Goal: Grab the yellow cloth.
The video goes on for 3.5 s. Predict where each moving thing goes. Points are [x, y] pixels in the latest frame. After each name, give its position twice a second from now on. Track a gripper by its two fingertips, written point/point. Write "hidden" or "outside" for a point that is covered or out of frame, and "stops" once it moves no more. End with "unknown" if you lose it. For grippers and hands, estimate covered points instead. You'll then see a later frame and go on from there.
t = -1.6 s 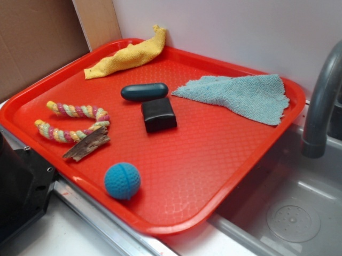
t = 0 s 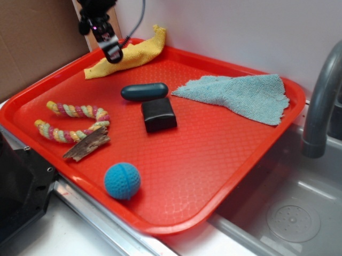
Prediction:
yellow cloth: [130, 56] [130, 56] [131, 57] [131, 57] [113, 57] [87, 30] [78, 3] [94, 4]
robot's right gripper: [104, 40]/[115, 57] [118, 55]/[127, 73] [120, 56]/[128, 73] [122, 62]/[126, 70] [111, 64]/[113, 69] [83, 21]/[90, 24] outside outside

